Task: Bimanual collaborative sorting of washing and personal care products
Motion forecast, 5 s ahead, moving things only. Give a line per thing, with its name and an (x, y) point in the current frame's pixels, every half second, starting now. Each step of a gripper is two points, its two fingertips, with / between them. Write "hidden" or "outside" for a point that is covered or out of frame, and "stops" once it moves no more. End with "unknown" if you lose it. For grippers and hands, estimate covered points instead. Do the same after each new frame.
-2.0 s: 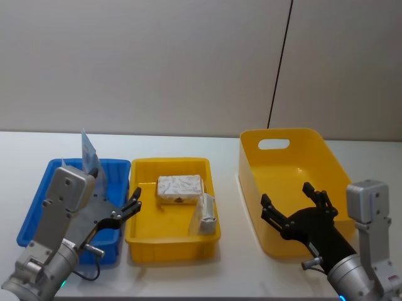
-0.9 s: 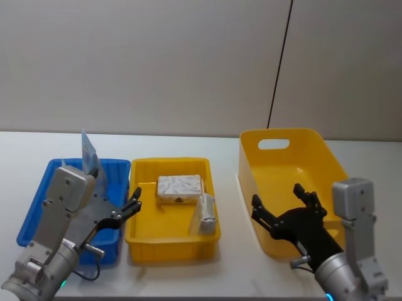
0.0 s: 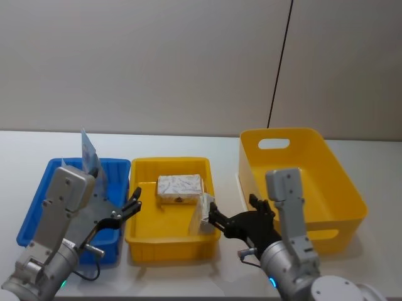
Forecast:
small white wrapped packet: (203, 215) (203, 215) (203, 215) (203, 215) (202, 214) (199, 213) (198, 202) (199, 178) (227, 150) (268, 144) (285, 158)
robot's right gripper: (211, 205)/(249, 196) (196, 209)/(233, 201) (189, 211)/(226, 205) (182, 211)/(218, 204) (183, 212)/(210, 207) (190, 211)/(203, 209) (188, 201)/(201, 199) (187, 176)/(201, 173) (221, 146)/(236, 143) (262, 142)/(277, 140) (277, 157)/(291, 155)

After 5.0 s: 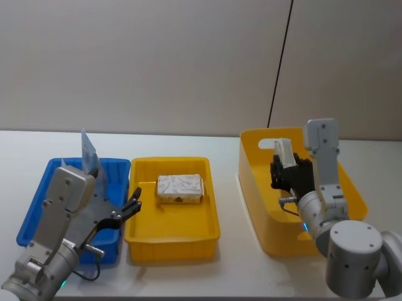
small white wrapped packet: (285, 158) (279, 203) (272, 205) stops
blue and white cleanser tube: (73, 204) (73, 204) (73, 204) (73, 204) (73, 204) (73, 204) (73, 204) (74, 203) (79, 201) (84, 196) (88, 185)
robot's left gripper: (97, 171)/(138, 191) (97, 171)/(138, 191) (97, 171)/(138, 191) (94, 170)/(134, 190) (72, 166)/(114, 183) (56, 168)/(98, 182) (51, 177)/(92, 189) (57, 182)/(96, 194) (72, 184)/(96, 191) (81, 186)/(91, 189) (82, 173)/(91, 176)
robot's right gripper: (277, 157)/(291, 155) (276, 165)/(303, 161) (264, 161)/(303, 154) (251, 153)/(291, 144) (246, 151)/(287, 141) stops

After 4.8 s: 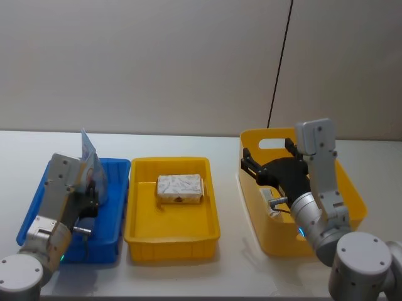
blue and white cleanser tube: (84, 193) (94, 174) (105, 154) (126, 146) (151, 146) (162, 147) (169, 147) stops
robot's left gripper: (82, 181)/(91, 183) (86, 158)/(95, 161) (100, 138)/(110, 143) (124, 132)/(134, 137) (150, 134)/(159, 140) (164, 135)/(172, 141) (168, 135)/(176, 141) stops
robot's right gripper: (245, 150)/(285, 140) (245, 150)/(285, 140) (245, 150)/(285, 140) (245, 150)/(285, 140) (245, 150)/(285, 140) (243, 152)/(283, 141) (229, 163)/(266, 148) (205, 178)/(239, 156) (186, 191)/(216, 165) (175, 193)/(203, 166) (163, 192)/(189, 164)

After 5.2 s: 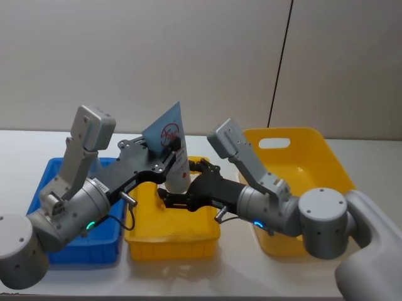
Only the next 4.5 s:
blue and white cleanser tube: (170, 148) (172, 146) (173, 143) (178, 140) (209, 132) (242, 127) (277, 127) (308, 132) (307, 160) (297, 192)
robot's left gripper: (169, 135)/(177, 141) (169, 135)/(177, 141) (166, 132)/(182, 143) (159, 127)/(190, 148) stops
robot's right gripper: (158, 192)/(184, 164) (152, 184)/(170, 164) (149, 181)/(166, 163) (158, 172)/(176, 156) (185, 160)/(205, 150) (217, 152)/(238, 146) (253, 150)/(276, 148) (286, 158)/(309, 160) (291, 167)/(319, 168) (285, 164)/(321, 166)

